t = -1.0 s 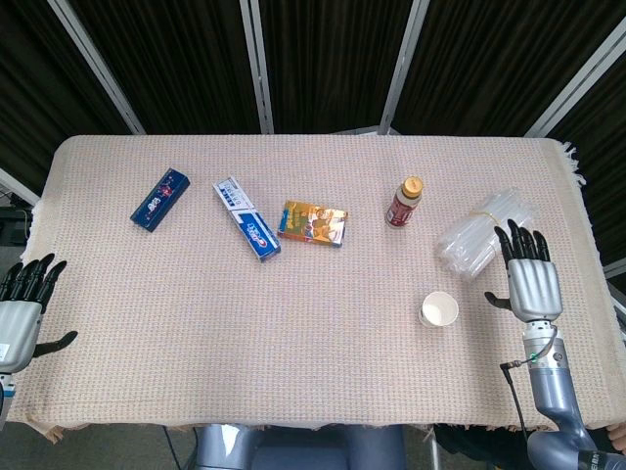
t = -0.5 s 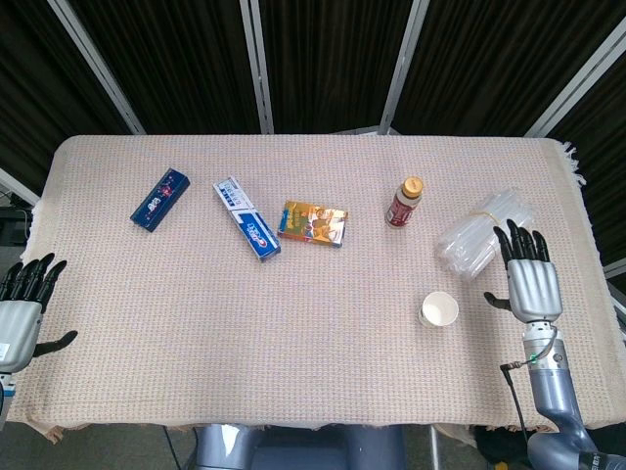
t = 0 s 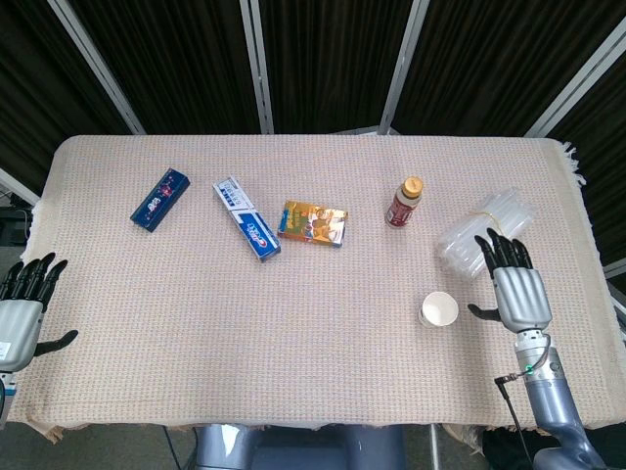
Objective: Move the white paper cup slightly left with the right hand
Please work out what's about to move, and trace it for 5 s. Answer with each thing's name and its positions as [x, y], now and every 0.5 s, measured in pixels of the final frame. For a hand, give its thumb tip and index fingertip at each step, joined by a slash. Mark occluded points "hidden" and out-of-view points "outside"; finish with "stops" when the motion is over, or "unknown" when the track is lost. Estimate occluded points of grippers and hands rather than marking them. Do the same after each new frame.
white paper cup: [438, 309] [438, 309] [438, 309] [438, 313] [425, 310] [398, 303] [402, 301] [415, 296] [414, 295] [410, 298] [390, 298]
right robot hand: [468, 305]/[475, 236] [444, 339]/[434, 276] [434, 334]/[424, 282] [436, 333]/[429, 295] [422, 327]/[419, 295] [395, 318]/[395, 287] [401, 316]/[403, 282] [413, 316]/[414, 261] [407, 316]/[403, 278] [400, 313]/[397, 281] [380, 312]/[382, 284]

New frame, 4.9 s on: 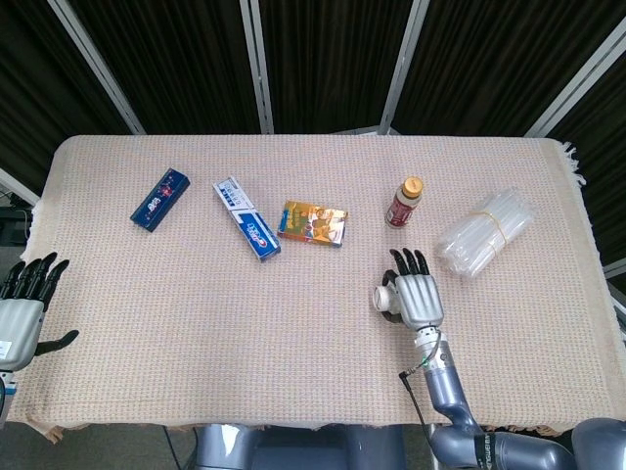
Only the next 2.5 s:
white paper cup: [393, 299] [376, 297] [379, 299] [393, 304] stops
right robot hand: [383, 312]/[384, 284] [364, 310]/[371, 282] [365, 310]/[376, 283] [381, 313]/[396, 281] [400, 313]/[421, 258] [425, 290]/[448, 224]

